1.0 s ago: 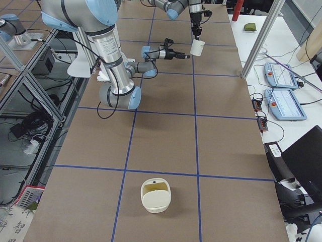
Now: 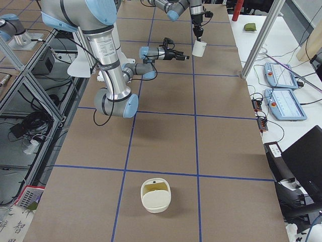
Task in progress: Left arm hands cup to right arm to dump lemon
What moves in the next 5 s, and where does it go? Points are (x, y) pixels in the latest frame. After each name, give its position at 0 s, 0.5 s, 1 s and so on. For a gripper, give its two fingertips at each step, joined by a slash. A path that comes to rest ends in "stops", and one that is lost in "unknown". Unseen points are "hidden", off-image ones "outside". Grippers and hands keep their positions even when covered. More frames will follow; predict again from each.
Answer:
white mug: (199, 48) (200, 46) (201, 43) (200, 40) (195, 34) (190, 30) (186, 29) stops
robot's left gripper: (199, 44)/(199, 44) (200, 43)/(200, 43) (201, 40)/(201, 40) (201, 35)/(201, 35) (196, 28)/(196, 29) (191, 25)/(191, 25) (188, 24)/(188, 24) (190, 17)/(188, 22) outside/(190, 3) outside outside
robot's right gripper: (184, 54)/(189, 58) (199, 58)/(204, 64) (209, 67)/(215, 75) (210, 76)/(215, 86) (211, 85)/(215, 97) (210, 100)/(215, 113) (205, 116)/(212, 130) (198, 127)/(204, 142) (196, 131)/(202, 146) (194, 132)/(200, 147) (187, 140)/(191, 155)

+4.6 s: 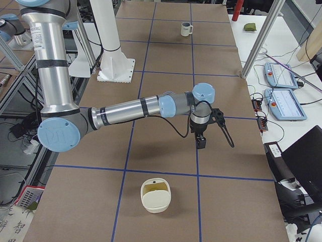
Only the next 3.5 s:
robot's right gripper: (193, 134)/(198, 149) (184, 143)/(189, 158) (180, 146)/(184, 162) (178, 148)/(182, 163) stops

